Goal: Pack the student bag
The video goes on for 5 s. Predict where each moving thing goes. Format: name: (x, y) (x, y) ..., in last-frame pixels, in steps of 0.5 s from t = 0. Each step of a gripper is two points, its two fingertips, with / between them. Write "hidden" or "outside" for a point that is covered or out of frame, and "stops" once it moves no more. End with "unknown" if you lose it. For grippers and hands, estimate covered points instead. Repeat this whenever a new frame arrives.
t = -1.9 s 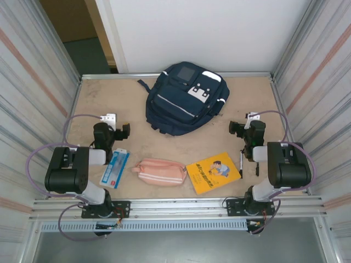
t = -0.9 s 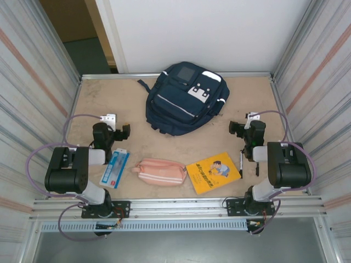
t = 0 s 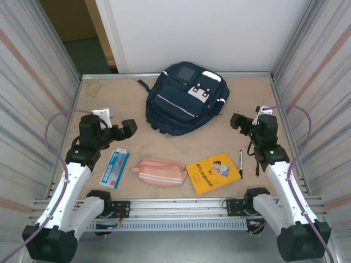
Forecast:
navy blue backpack: (186, 99) (186, 99) (186, 99) (186, 99) (182, 100) (176, 102) (174, 103) (175, 104) (176, 105) (184, 105) (191, 106)
robot's left gripper: (105, 127)/(122, 120) (126, 134)/(140, 128) (134, 127)/(146, 120) (144, 123)/(146, 121) (141, 107)/(141, 107) (134, 91)/(135, 91) (134, 92)/(134, 92) (135, 93)/(135, 93) (136, 93)/(136, 93) (140, 99)/(140, 99) (149, 110)/(149, 110)
robot's right gripper: (237, 115)/(256, 120) (213, 129)/(232, 131) (213, 127)/(231, 130) (211, 129)/(229, 132) (208, 131)/(219, 133) (197, 128)/(204, 128) (192, 131)/(197, 131) (191, 134)/(193, 134) (196, 134)/(196, 134) (191, 138)/(192, 138) (179, 134)/(179, 134)

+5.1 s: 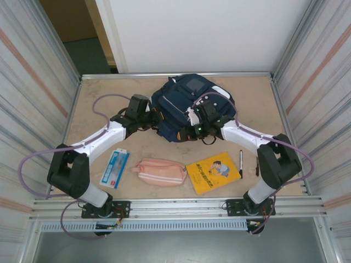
navy blue backpack: (192, 106) (192, 108) (192, 108) (192, 108) (192, 109) (192, 109) (193, 110) (191, 114) stops
robot's left gripper: (150, 115)/(150, 115) (145, 138)/(153, 134) (158, 142)/(168, 141) (167, 139)/(176, 139) (171, 137)/(173, 137) (178, 133)/(179, 133) (181, 135)/(181, 135) (156, 130)/(156, 131) (174, 137)/(174, 137) (184, 136)/(185, 136) (158, 134)/(159, 134)
robot's right gripper: (179, 136)/(179, 136) (178, 147)/(181, 147) (194, 139)/(203, 139) (210, 134)/(221, 135) (210, 135)/(219, 136) (207, 131)/(218, 141) (203, 136)/(203, 136) (211, 128)/(212, 130) (215, 126)/(223, 135) (208, 141)/(208, 142) (213, 129)/(215, 131)

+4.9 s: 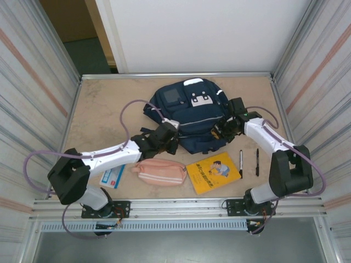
navy blue backpack: (190, 114) (189, 116) (188, 119) (186, 118) (184, 117) (182, 115) (181, 115) (181, 116) stops
robot's left gripper: (163, 134)/(163, 134) (177, 132)/(178, 132) (181, 136)/(181, 136) (180, 135)/(180, 135) (180, 136)/(180, 136) (163, 133)/(164, 133) (135, 125)/(145, 125) (167, 127)/(180, 139) (183, 118)/(195, 131) (186, 120)/(186, 120) (168, 94)/(169, 95)
robot's right gripper: (214, 133)/(215, 133) (208, 129)/(214, 138) (204, 137)/(210, 147) (208, 139)/(216, 150) (204, 142)/(210, 151) (206, 140)/(206, 140) (202, 137)/(205, 141) (227, 122)/(241, 136) (237, 125)/(251, 140) (232, 129)/(244, 142) (212, 138)/(224, 147)

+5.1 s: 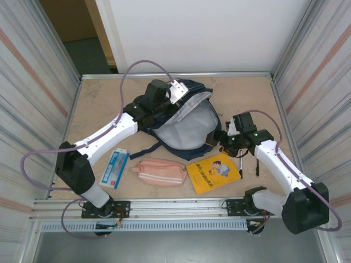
navy blue backpack: (179, 118) (171, 116) (154, 101) stops
yellow book: (213, 173) (213, 173) (213, 173) (210, 165) (207, 158) (204, 152) (203, 151) (201, 148) (196, 132) (174, 124) (159, 127)
robot's left gripper: (165, 93)/(165, 93) (159, 96)/(160, 97) (150, 103)/(156, 107) (159, 132)/(169, 135) (171, 144)/(182, 146) (176, 146)/(188, 147) (178, 146)/(190, 146) (187, 148)/(195, 145) (184, 133)/(186, 132) (158, 120)/(160, 119) (142, 128)/(143, 126)
robot's right gripper: (207, 141)/(219, 149) (210, 149)/(224, 157) (209, 159)/(219, 164) (195, 139)/(207, 143) (210, 137)/(221, 142) (217, 156)/(223, 158) (213, 156)/(218, 159) (208, 152)/(212, 156) (204, 144)/(215, 151) (190, 142)/(204, 138) (177, 160)/(186, 141)

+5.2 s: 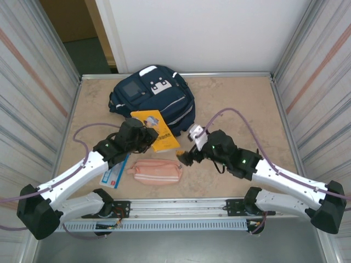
navy blue backpack: (154, 101) (154, 101) (154, 101) (154, 101) (154, 101) (154, 101) (154, 101) (156, 103) (165, 113) (169, 119) (173, 122)
yellow book: (155, 131) (161, 115) (167, 111) (176, 113) (197, 112) (219, 111) (227, 114) (223, 120) (208, 130) (191, 127) (178, 117)
robot's left gripper: (143, 130)/(144, 128) (149, 116)/(149, 115) (158, 114)/(158, 112) (159, 114)/(159, 112) (146, 124)/(156, 114) (144, 115)/(162, 118) (146, 106)/(162, 115) (158, 110)/(158, 110) (147, 86)/(147, 86) (154, 93)/(154, 93) (160, 96)/(160, 96)
robot's right gripper: (177, 149)/(192, 133) (190, 127)/(200, 137) (178, 123)/(183, 135) (180, 125)/(181, 126) (191, 121)/(192, 121) (227, 121)/(228, 122) (232, 126)/(233, 127) (231, 131)/(233, 132) (216, 140)/(218, 141) (200, 132)/(202, 134) (184, 120)/(185, 122)

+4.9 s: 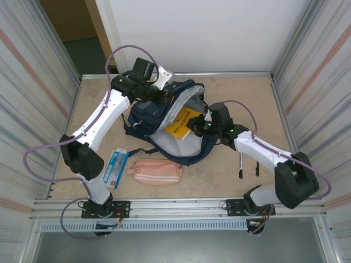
navy blue backpack: (173, 122) (175, 123) (172, 124) (169, 125) (165, 120) (162, 110) (161, 107) stops
yellow book: (180, 119) (172, 112) hidden hidden hidden hidden hidden hidden hidden hidden hidden
robot's left gripper: (160, 96)/(160, 96) (161, 97)/(161, 97) (158, 96)/(158, 97) (152, 97)/(152, 97) (147, 91)/(147, 91) (154, 95)/(154, 95) (147, 102)/(153, 104) (124, 121)/(134, 119) (112, 158)/(126, 152) (103, 138)/(118, 127) (113, 121)/(122, 114)
robot's right gripper: (186, 124)/(187, 125) (177, 119)/(178, 120) (164, 120)/(165, 122) (161, 126)/(162, 127) (167, 121)/(171, 127) (199, 114)/(205, 119) (206, 134)/(215, 135) (190, 141)/(199, 139) (176, 145)/(186, 141) (168, 143)/(178, 140) (166, 151)/(176, 148)

